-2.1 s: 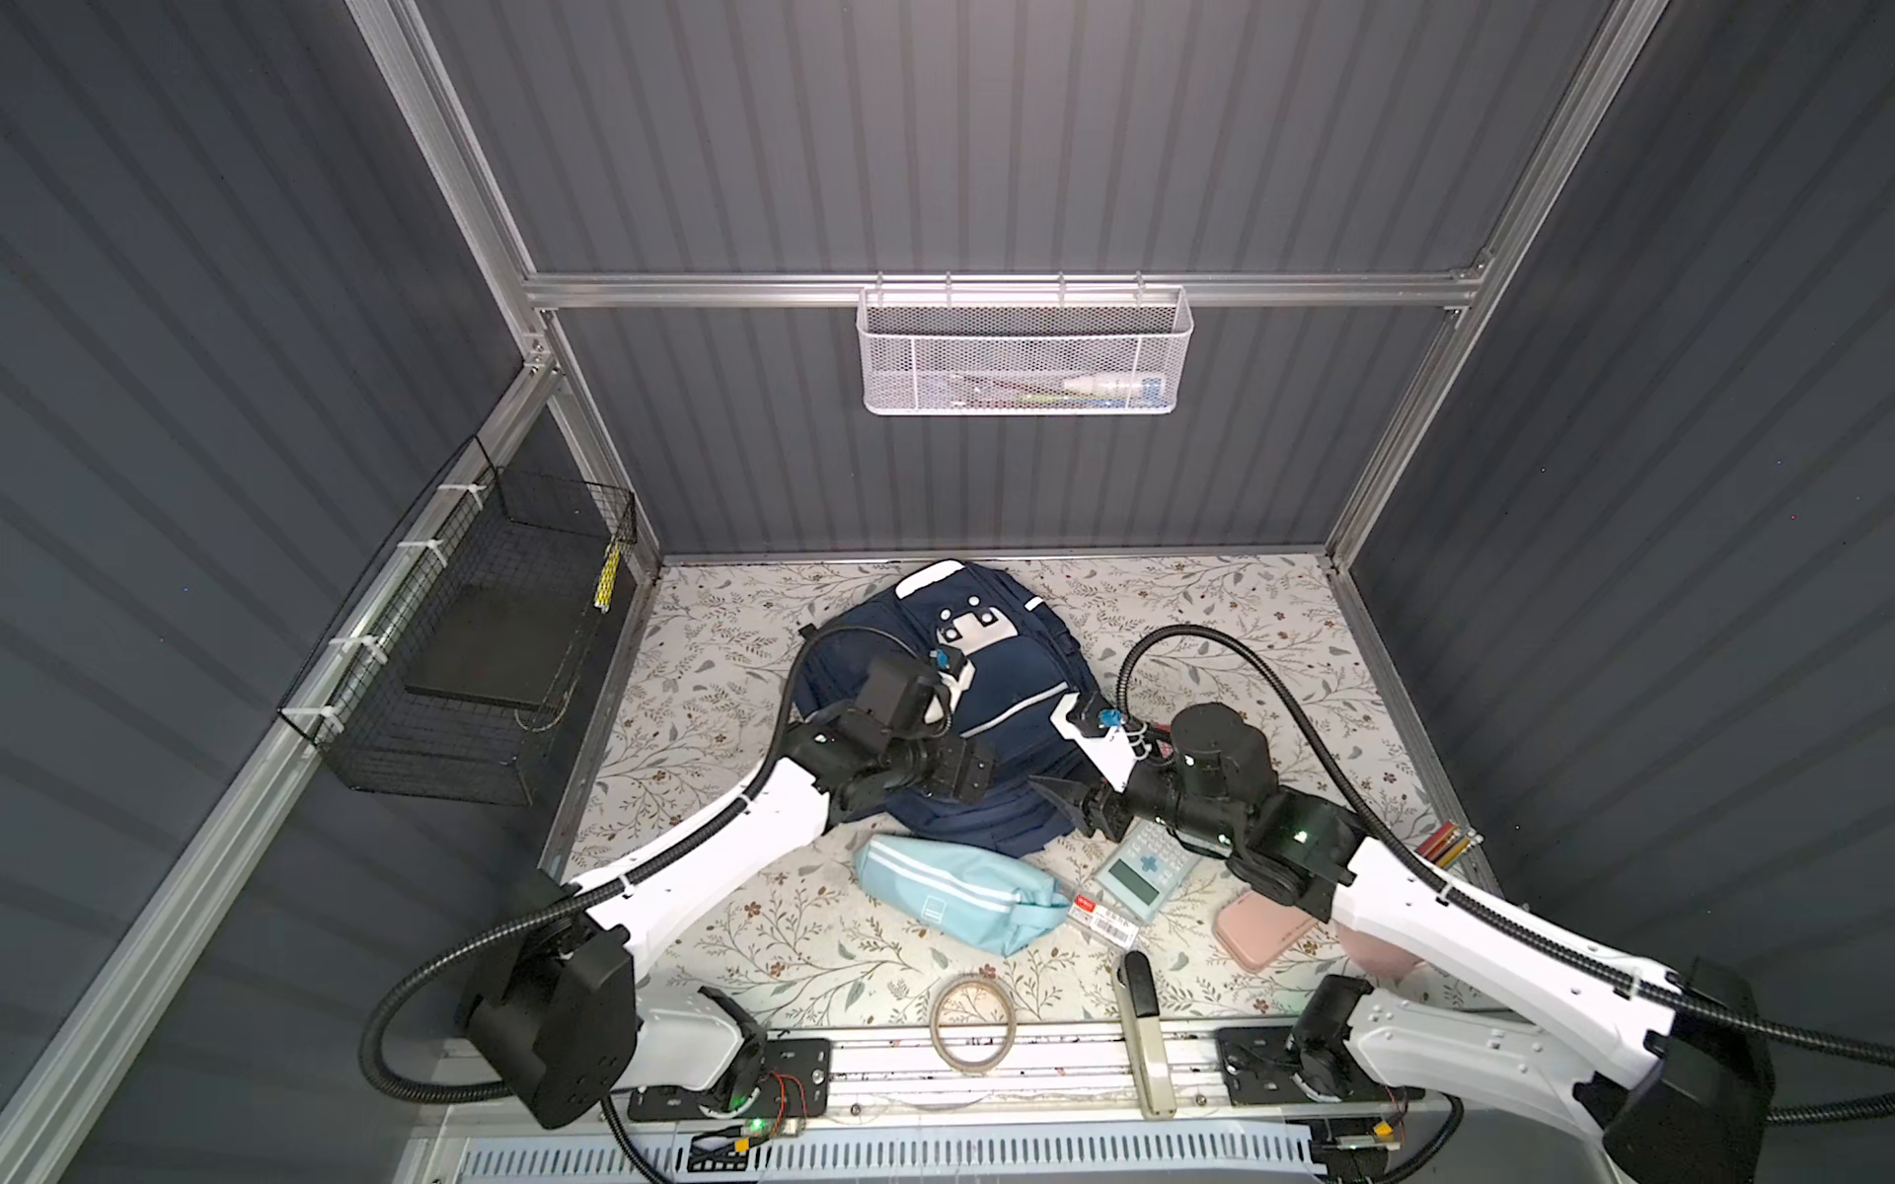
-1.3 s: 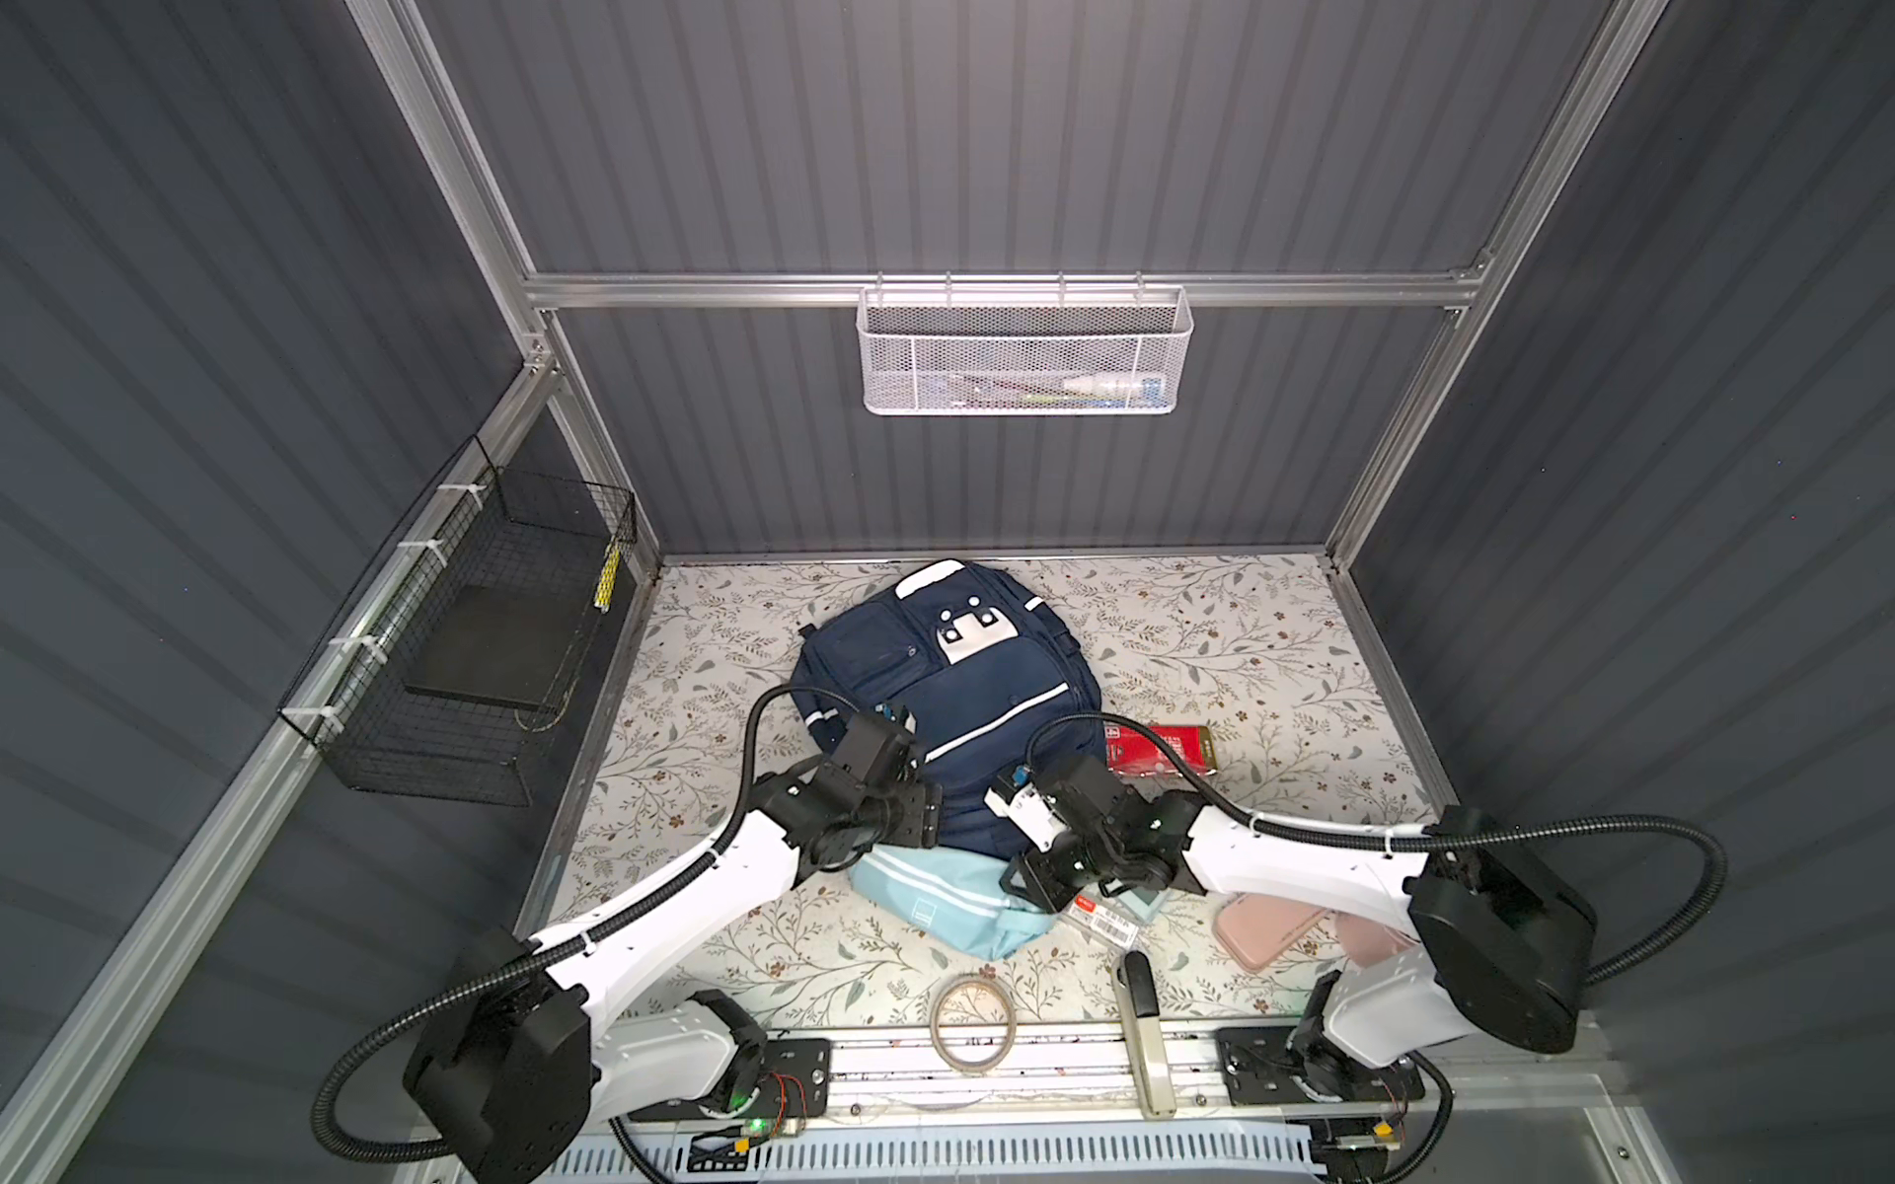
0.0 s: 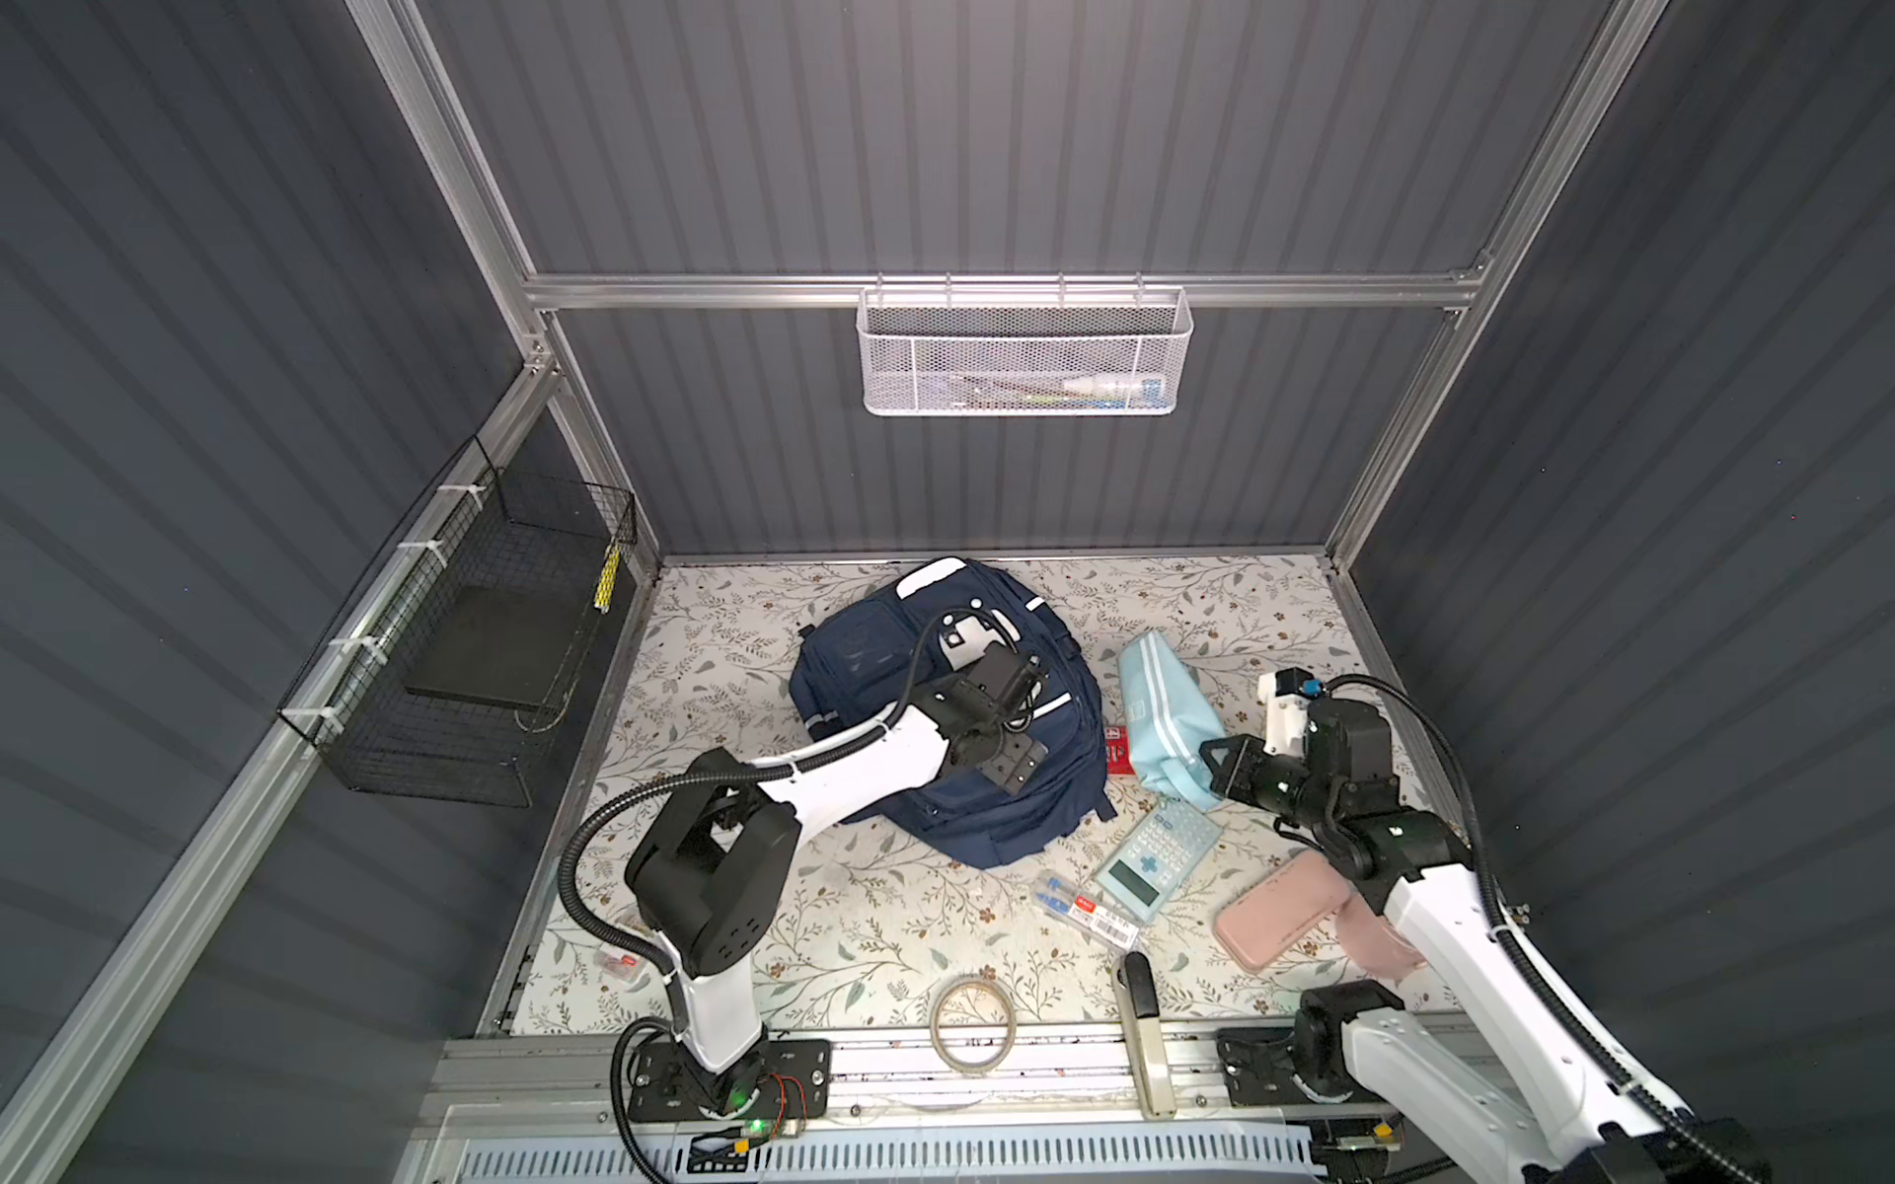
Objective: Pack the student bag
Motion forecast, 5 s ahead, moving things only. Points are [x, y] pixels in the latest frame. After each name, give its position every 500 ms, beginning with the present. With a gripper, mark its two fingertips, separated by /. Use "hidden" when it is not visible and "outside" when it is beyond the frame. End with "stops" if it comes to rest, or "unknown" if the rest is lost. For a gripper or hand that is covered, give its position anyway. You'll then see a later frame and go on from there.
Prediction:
light blue pencil pouch: [1170, 719] [1161, 734] [1155, 737] [1058, 742] hidden hidden hidden hidden hidden hidden hidden
robot's left gripper: [972, 718]/[1023, 757] [992, 720]/[1043, 771] [1021, 742]/[1022, 743] [970, 634]/[971, 634] [974, 620]/[975, 620] [971, 636]/[972, 636] [973, 677]/[974, 677] [961, 701]/[962, 701] stops
robot's right gripper: [1203, 748]/[1205, 749] [1195, 760]/[1197, 761] [1189, 761]/[1190, 761] [1101, 776]/[1102, 776] [965, 687]/[966, 688] [927, 678]/[951, 689] [1040, 752]/[1087, 762] [1100, 820]/[1153, 814] [1070, 878]/[1103, 827] [1061, 934]/[1075, 884] [1049, 911]/[1059, 879]

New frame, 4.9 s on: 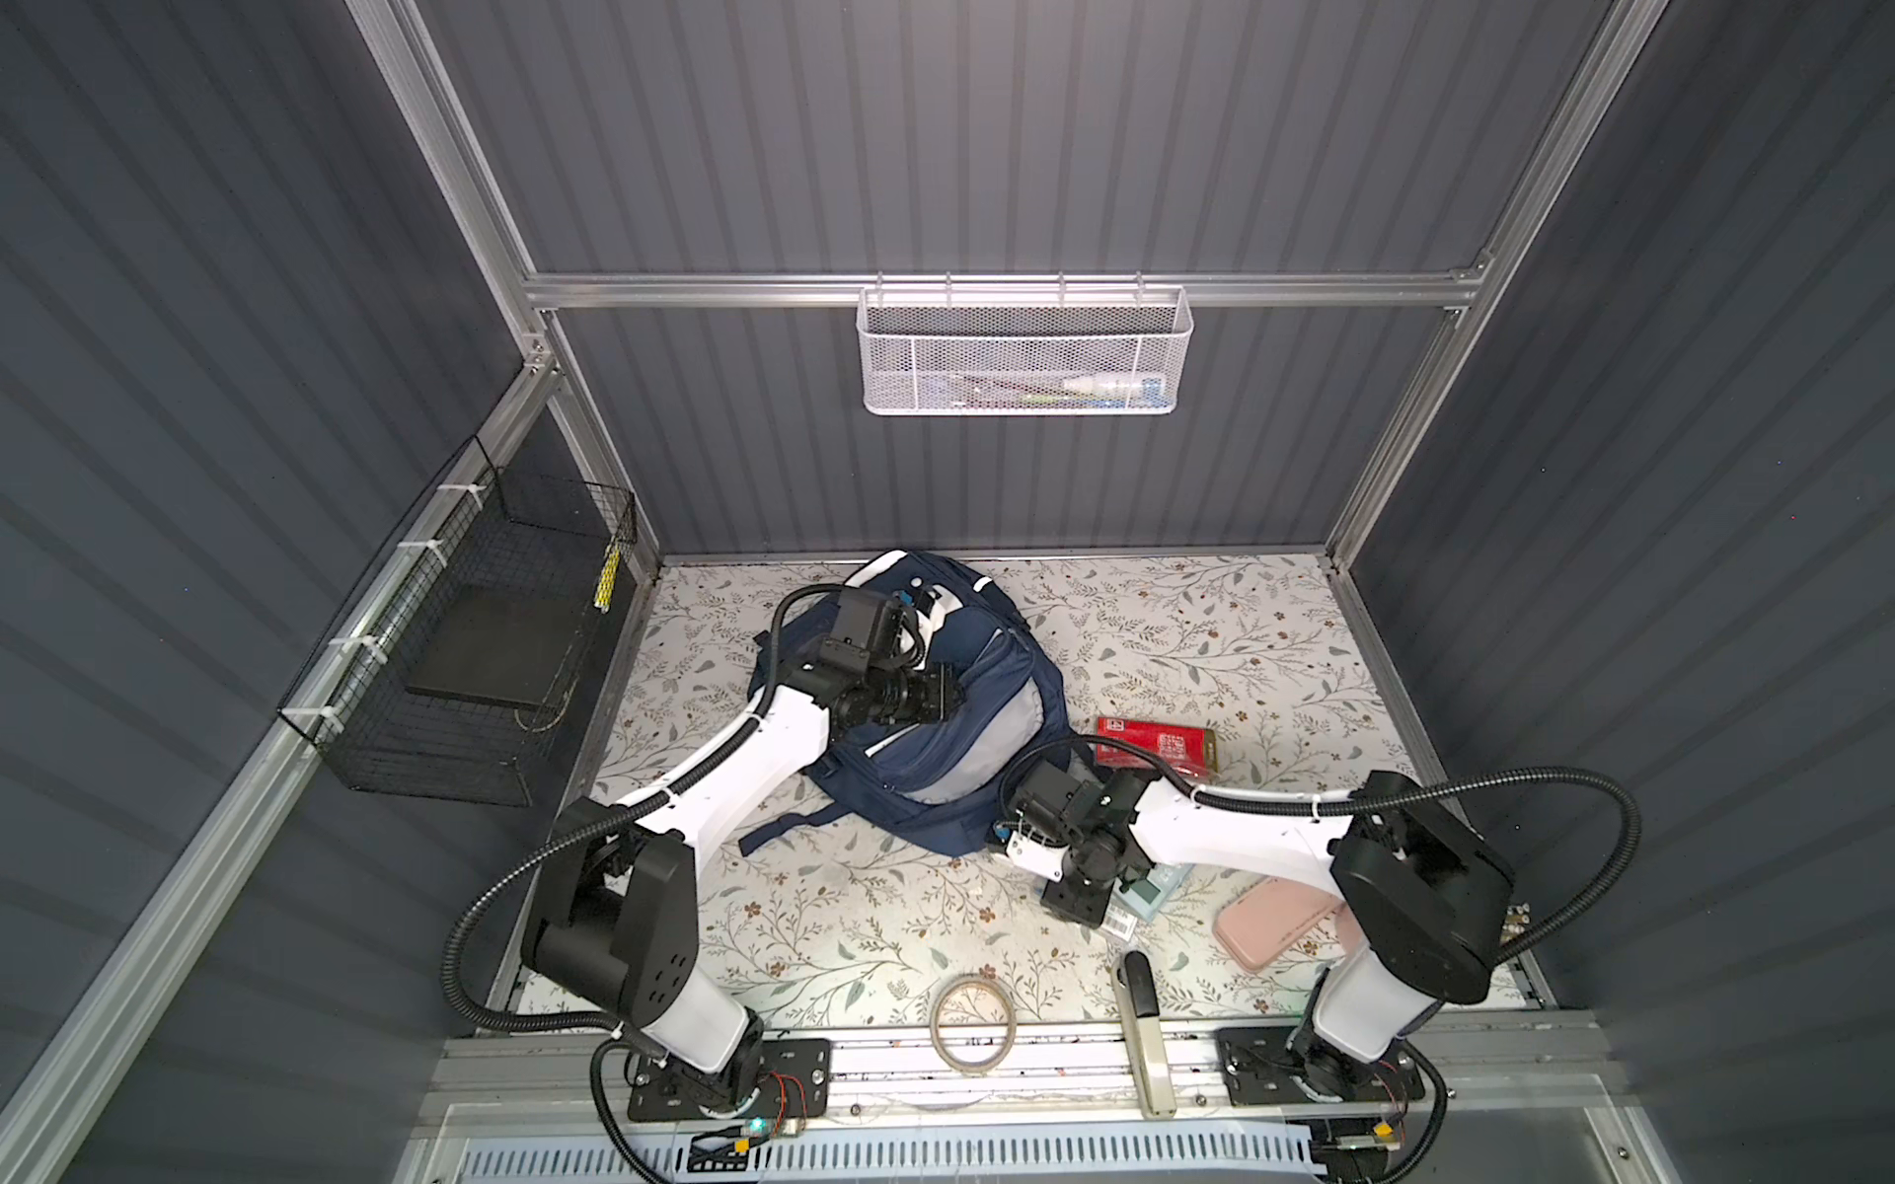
small clear stationery case: [1087, 903] [1024, 885] [1024, 894] [1016, 861] hidden hidden hidden hidden hidden hidden hidden
light blue calculator: [1158, 855] [1158, 855] [1158, 855] [1158, 855] [1158, 855] [1158, 855] [1158, 855] [1158, 855] [1155, 858] [1126, 850] [1122, 833]
robot's left gripper: [963, 696]/[963, 696] [963, 695]/[964, 695] [964, 696]/[965, 696] [958, 669]/[959, 669] [955, 631]/[955, 631] [965, 645]/[965, 645] [977, 671]/[978, 671] [982, 681]/[983, 681] stops
robot's right gripper: [1061, 917]/[1072, 884] [1014, 908]/[1025, 866] [1043, 921]/[1052, 885] [1033, 887]/[1044, 855] [973, 723]/[999, 710] [946, 676]/[986, 680] [1036, 713]/[1082, 724] [1154, 839]/[1215, 872] [1134, 830]/[1198, 862] [1083, 824]/[1150, 827] [1095, 823]/[1158, 820]

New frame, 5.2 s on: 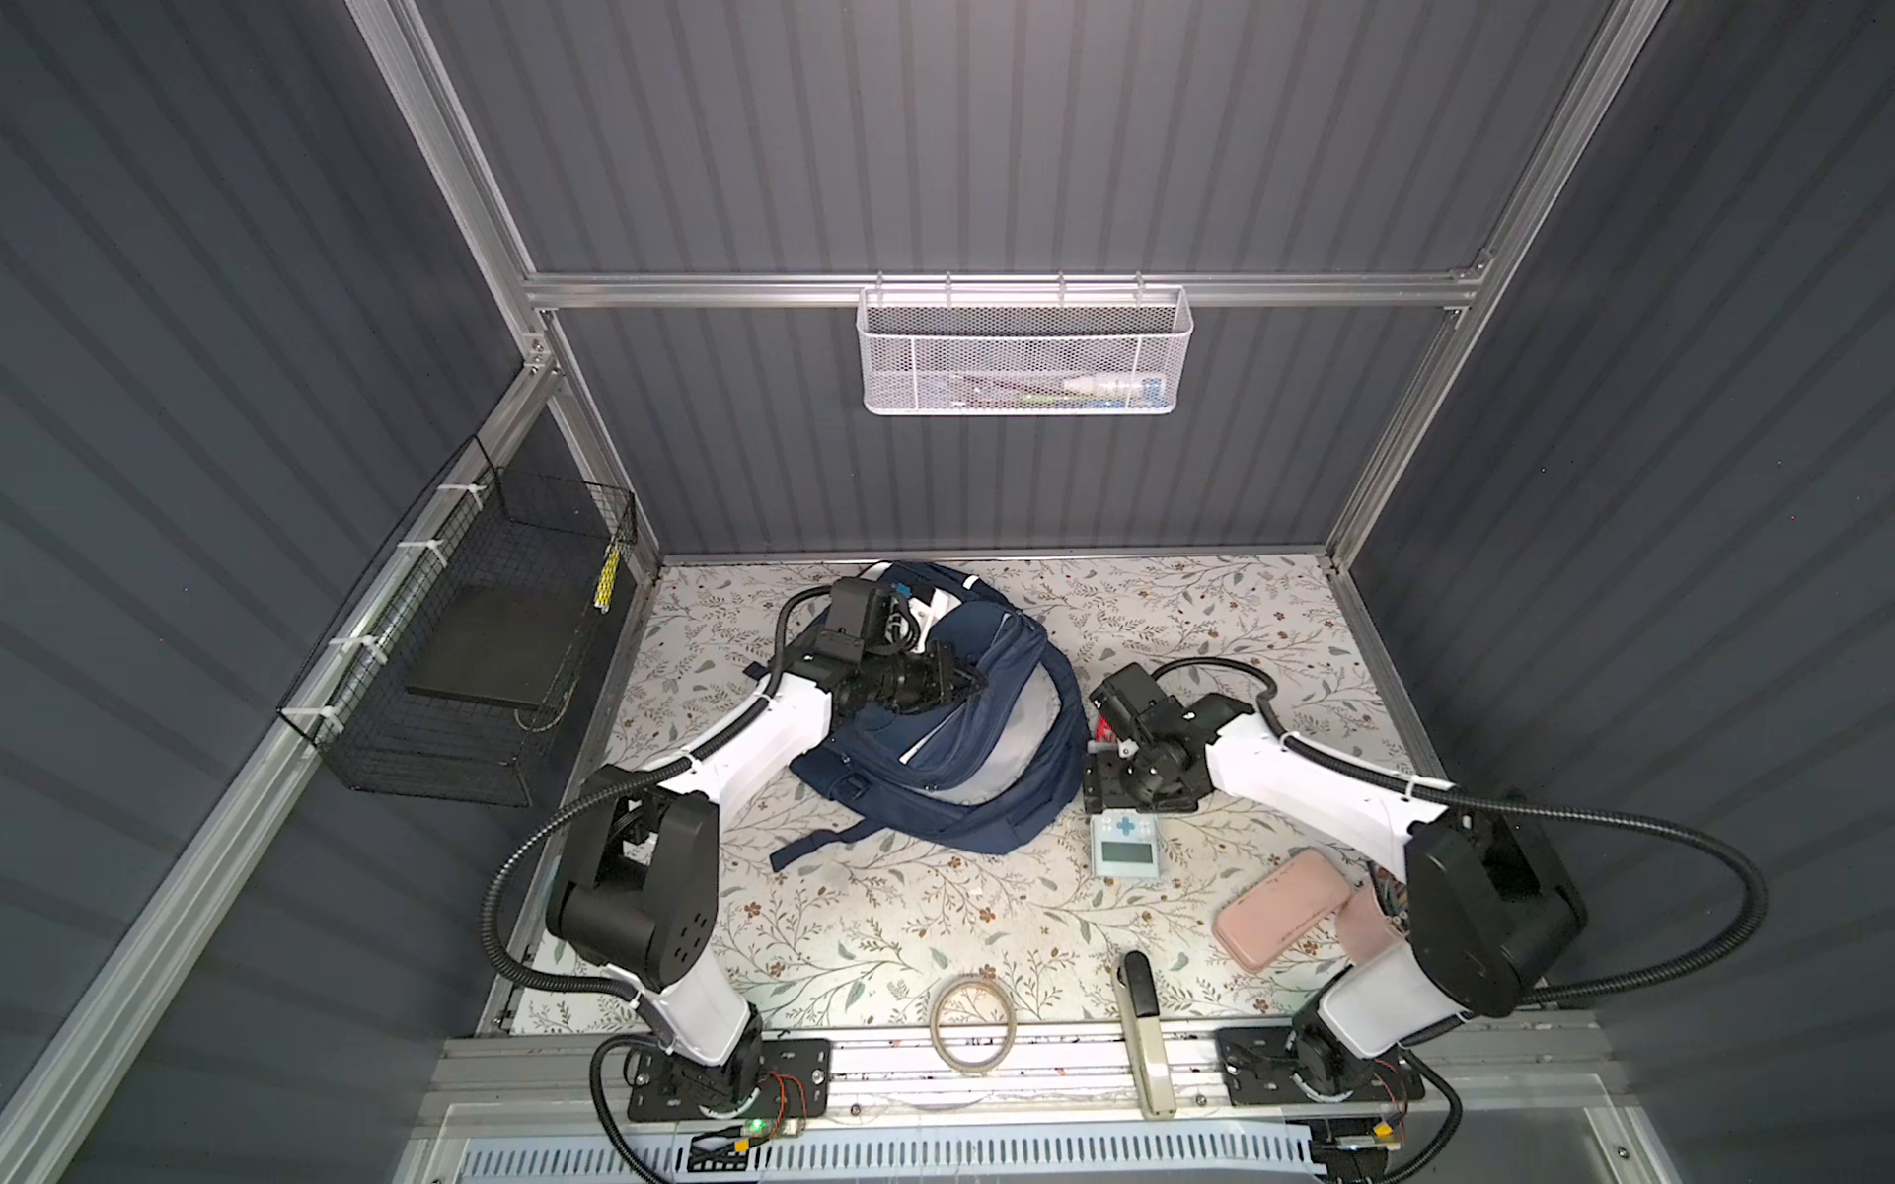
light blue calculator: [1125, 826] [1030, 728] [1001, 725] hidden hidden hidden hidden hidden hidden hidden hidden
robot's left gripper: [983, 681]/[983, 681] [977, 658]/[977, 657] [977, 657]/[977, 657] [987, 673]/[988, 673] [976, 710]/[1022, 696] [806, 723]/[845, 690] [836, 729]/[852, 710] [872, 715]/[874, 713] [876, 716]/[877, 714] [875, 729]/[877, 727] [870, 732]/[871, 730]
robot's right gripper: [1090, 798]/[1152, 796] [1002, 695]/[1058, 707] [968, 671]/[1024, 699] [1028, 703]/[1080, 728] [1022, 739]/[1079, 754] [903, 770]/[961, 764] [900, 755]/[952, 761] [882, 803]/[938, 786] [867, 795]/[906, 781] [867, 781]/[902, 766] [899, 775]/[901, 774]

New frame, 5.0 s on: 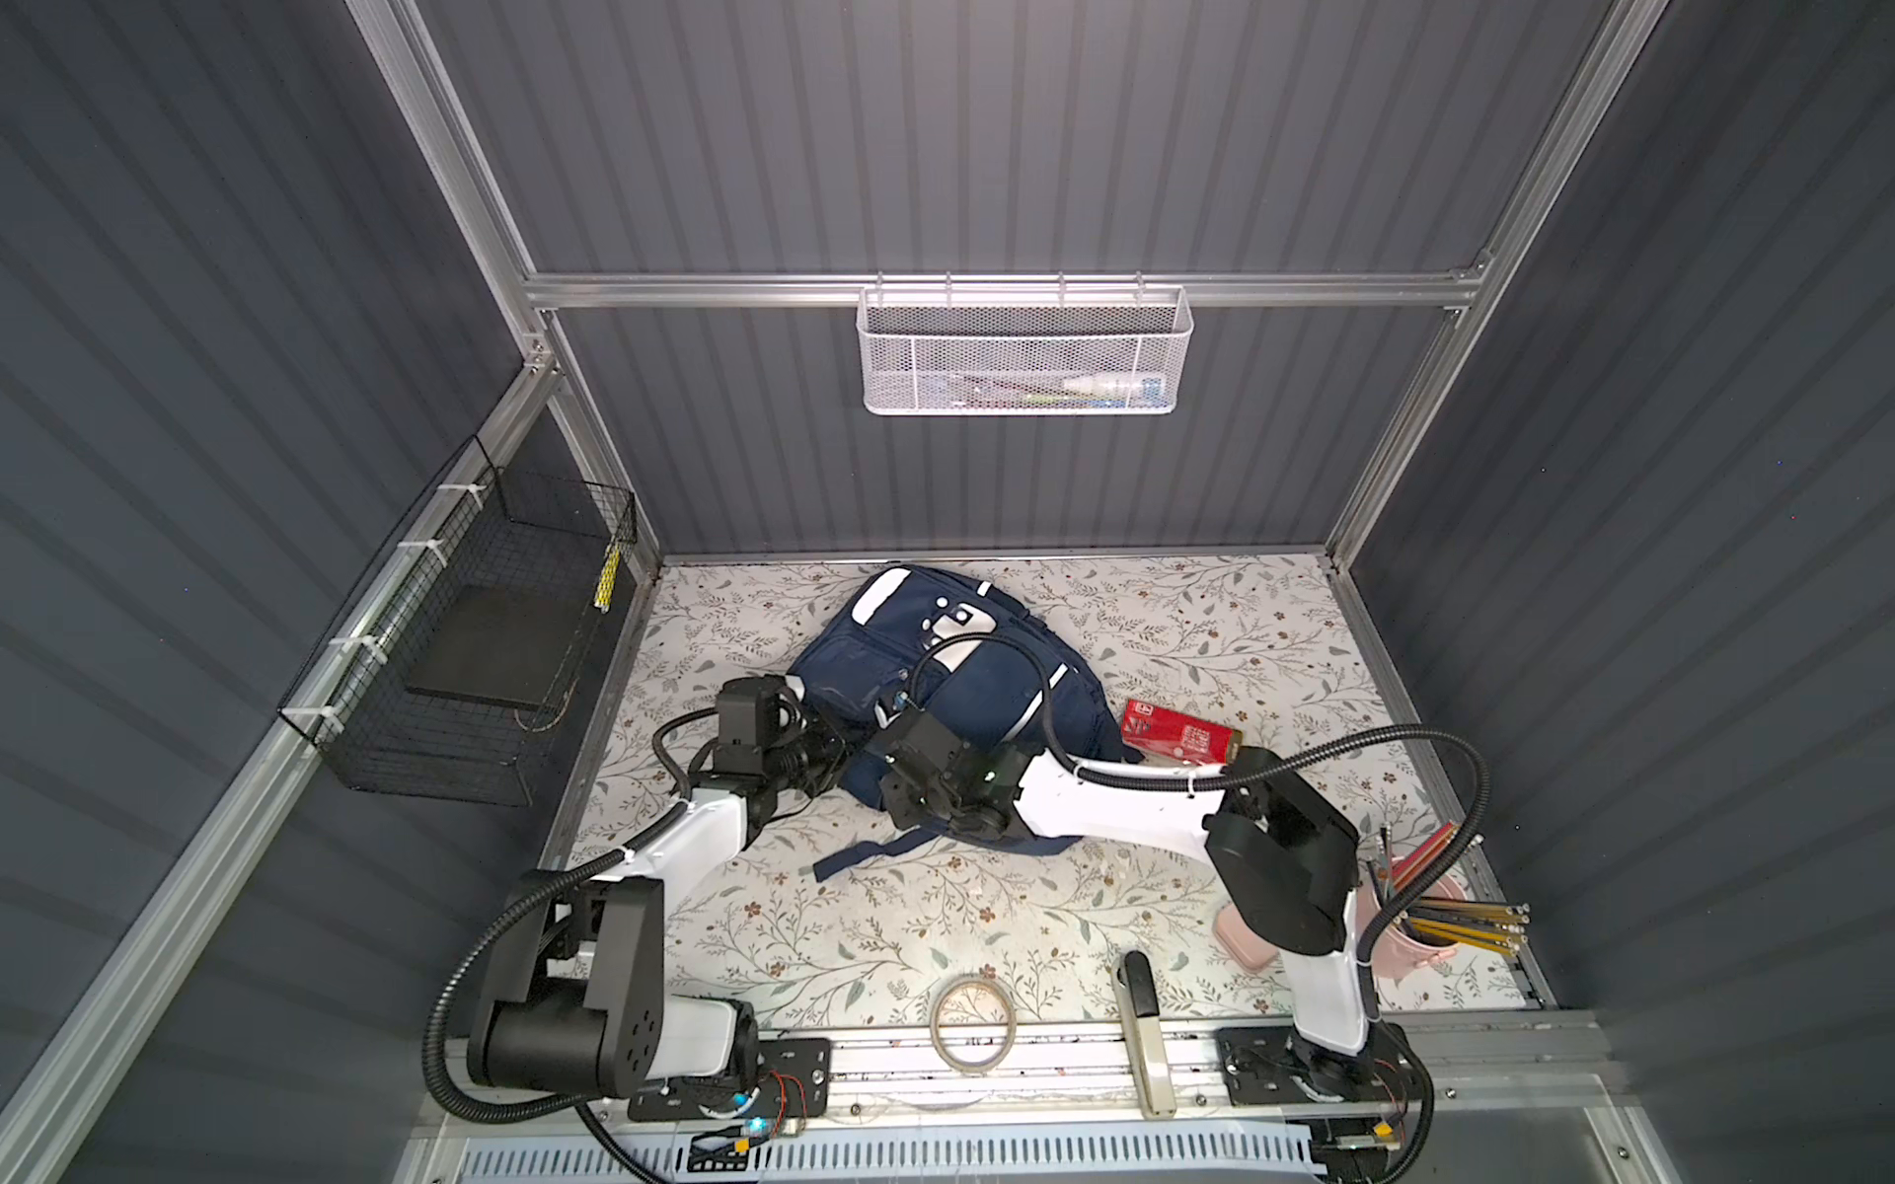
robot's right gripper: [899, 775]/[901, 774] [967, 813]/[968, 813] [901, 801]/[923, 793] [867, 777]/[898, 767] [878, 791]/[903, 784] [878, 797]/[899, 791] [903, 793]/[904, 793] [929, 809]/[943, 805] [882, 793]/[912, 783] [898, 777]/[901, 776] [914, 783]/[917, 782]

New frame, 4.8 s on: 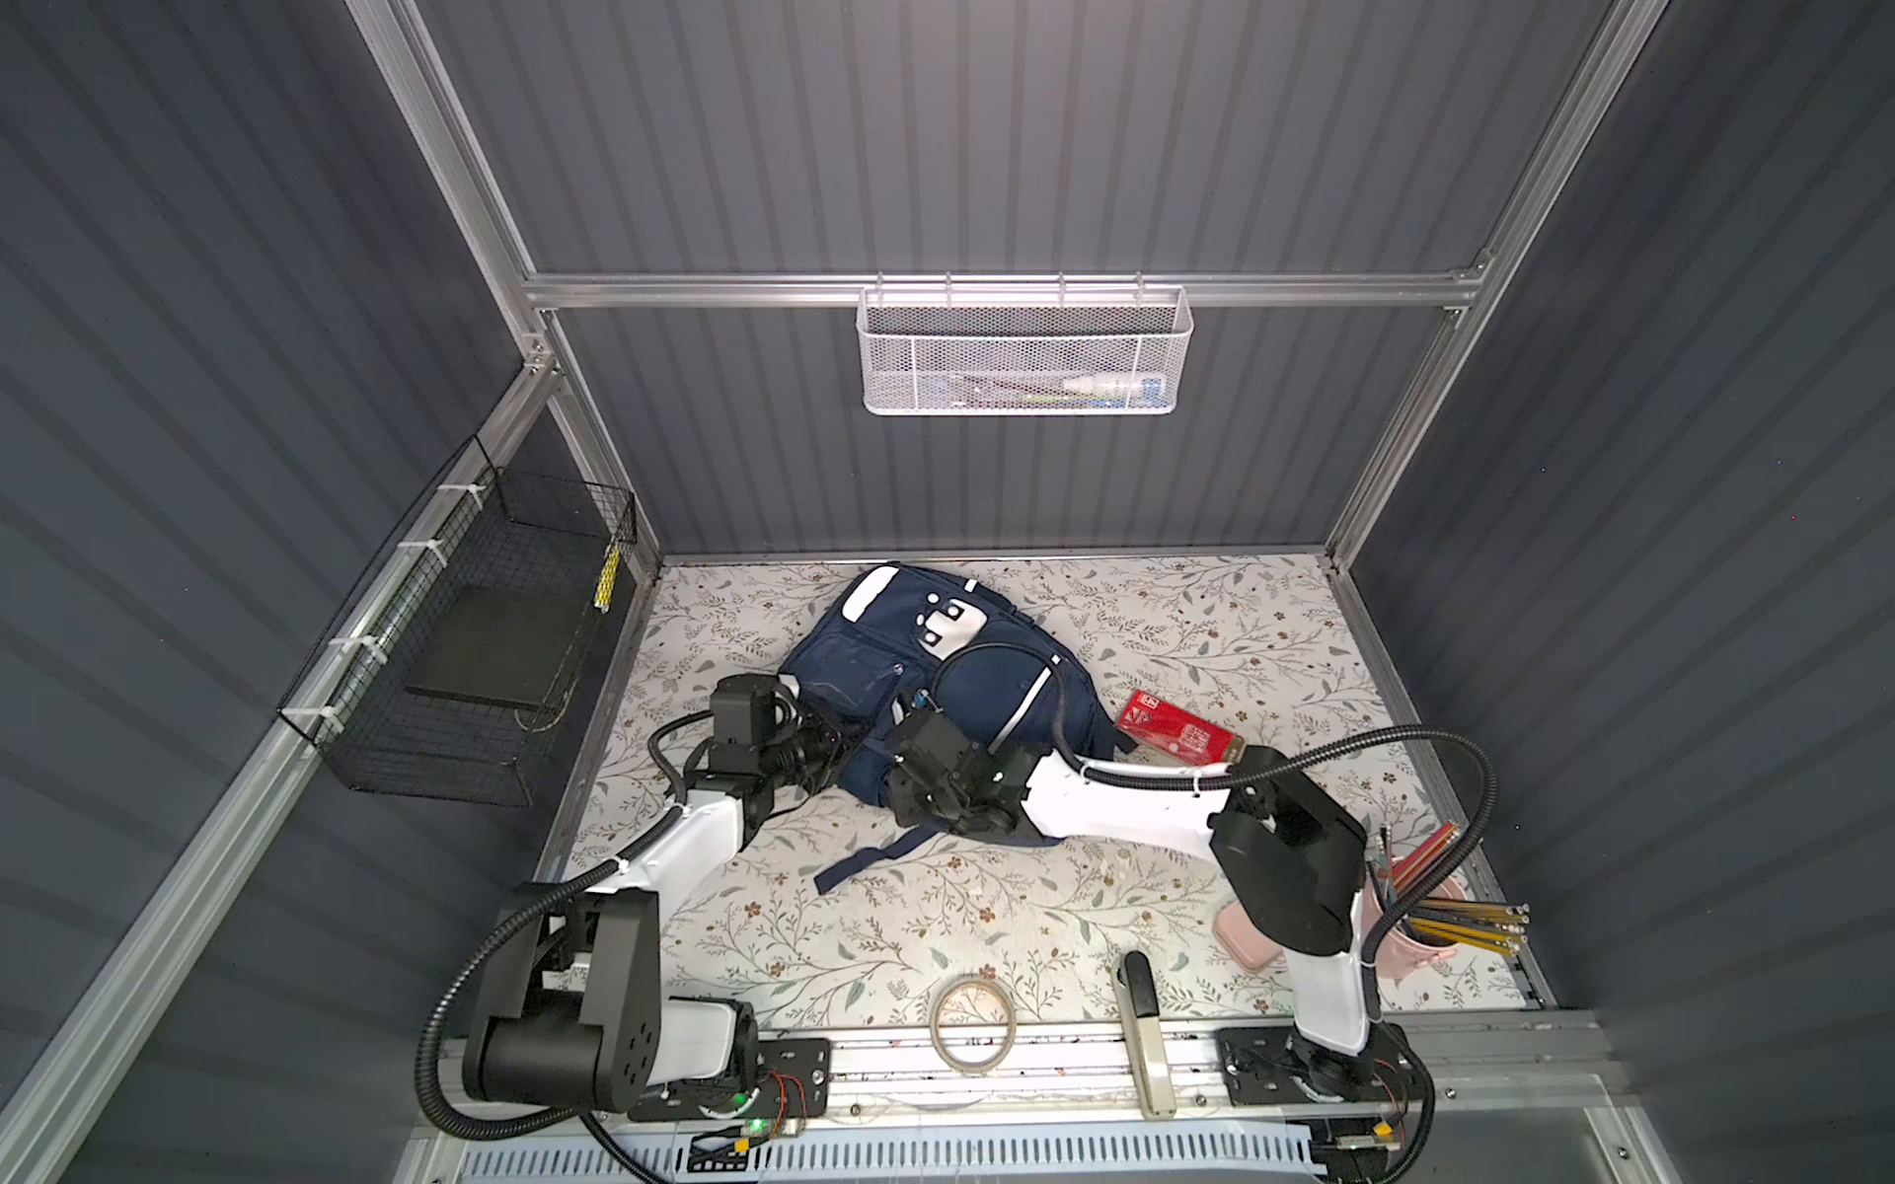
navy backpack: [947, 702] [956, 704] [956, 707] [943, 703] [922, 692] [918, 692] [911, 700] [911, 713] stops
robot's left gripper: [872, 726]/[873, 724] [875, 724]/[875, 722] [873, 728]/[873, 725] [857, 718]/[869, 692] [870, 787]/[891, 744] [895, 760]/[896, 757] [888, 760]/[891, 756] [838, 754]/[861, 715] [837, 823]/[862, 783] [902, 807]/[918, 781] [906, 793]/[906, 793]
robot's right gripper: [903, 780]/[906, 779] [929, 794]/[933, 793] [997, 824]/[1000, 824] [1008, 820]/[1011, 819] [913, 803]/[915, 802] [933, 821]/[936, 820] [1037, 782]/[1040, 781] [989, 819]/[992, 818] [926, 837]/[929, 836] [915, 842]/[918, 841] [949, 829]/[952, 828]

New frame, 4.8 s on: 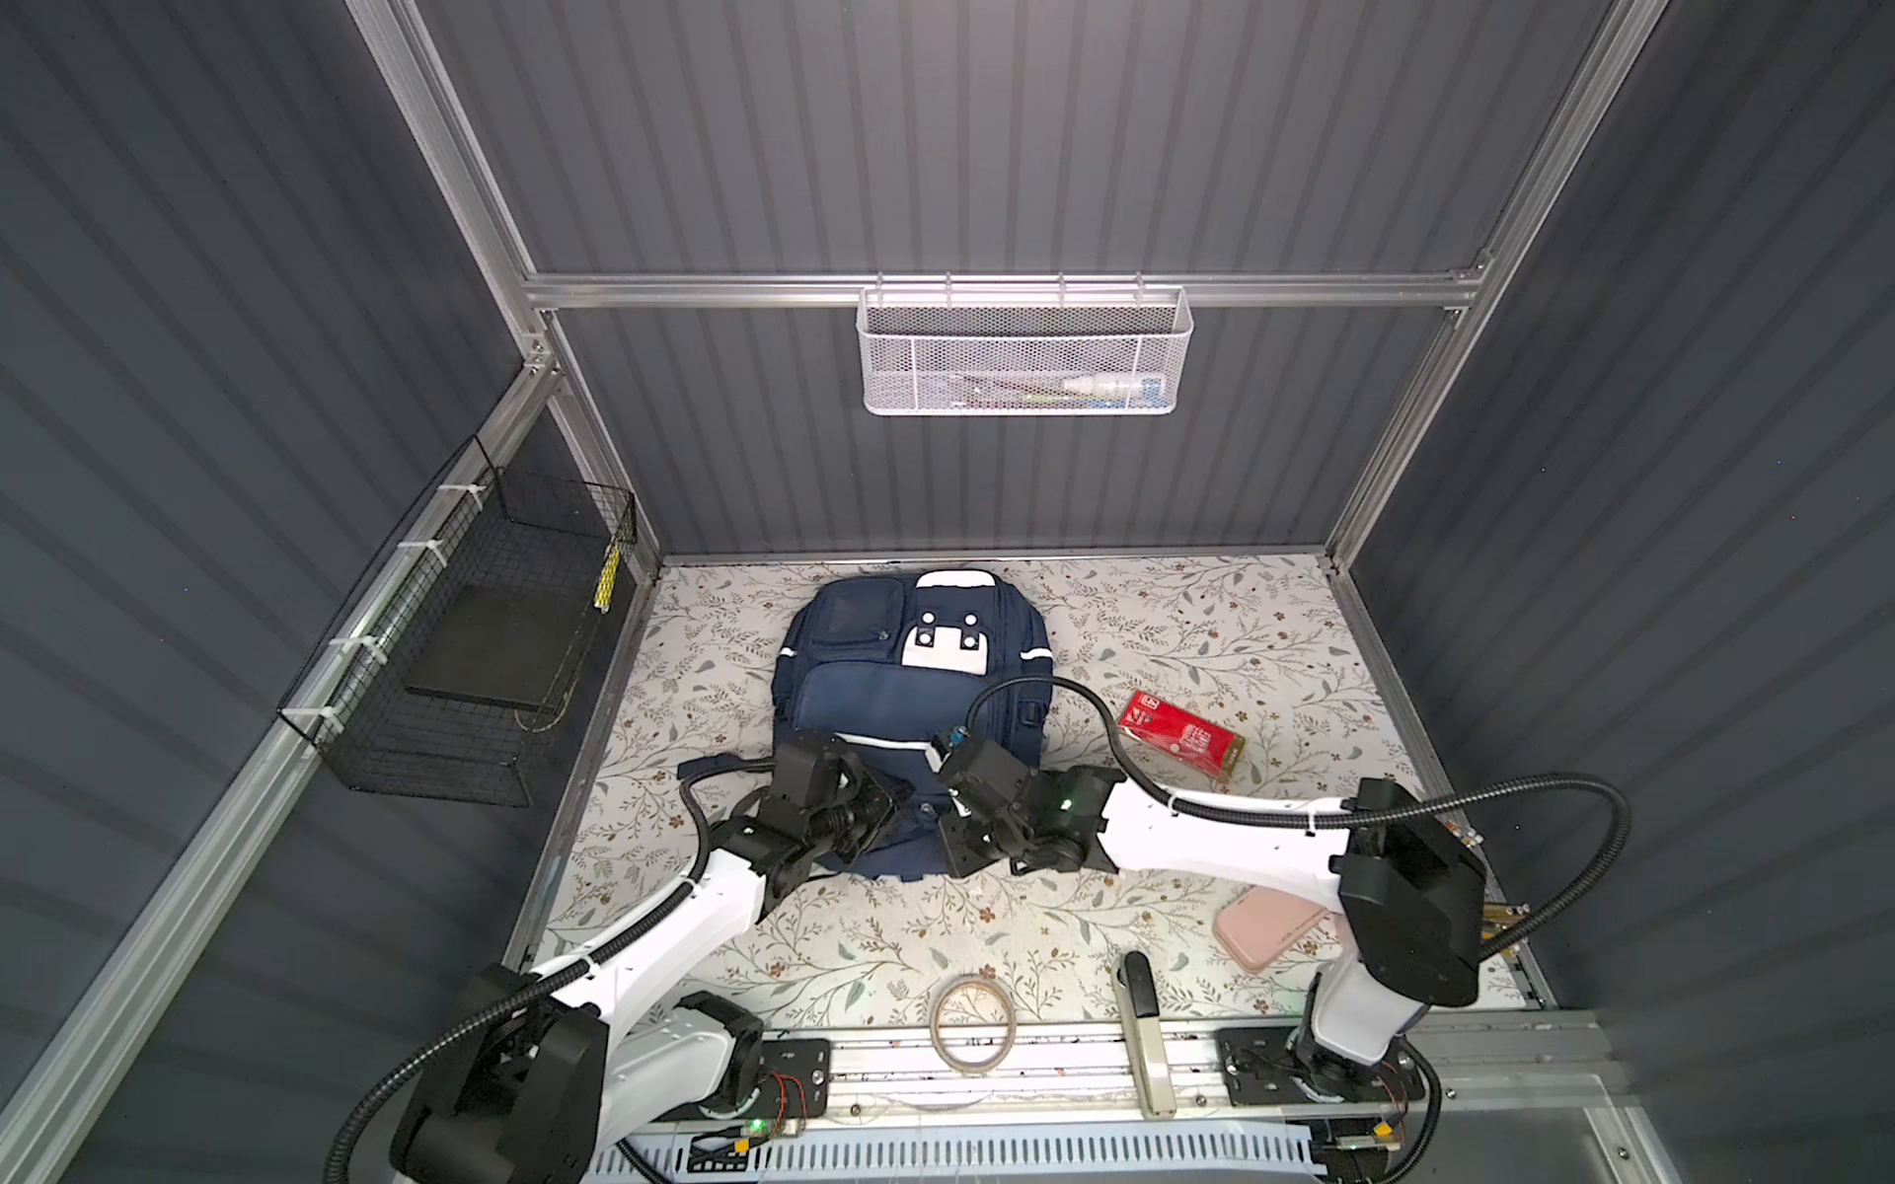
robot's left gripper: [899, 800]/[909, 786] [898, 786]/[898, 785] [887, 786]/[888, 786] [881, 785]/[882, 784] [862, 789]/[884, 772] [861, 787]/[883, 772] [920, 804]/[949, 803] [918, 802]/[947, 802] [927, 805]/[947, 804] [938, 802]/[944, 801] [928, 796]/[928, 796]
robot's right gripper: [942, 836]/[945, 835] [991, 808]/[994, 806] [1031, 740]/[1033, 739] [1035, 705]/[1037, 704] [973, 718]/[1021, 707] [959, 727]/[964, 727] [952, 712]/[954, 712] [948, 715]/[950, 715] [951, 720]/[953, 721] [951, 722]/[953, 722] [958, 733]/[961, 735]

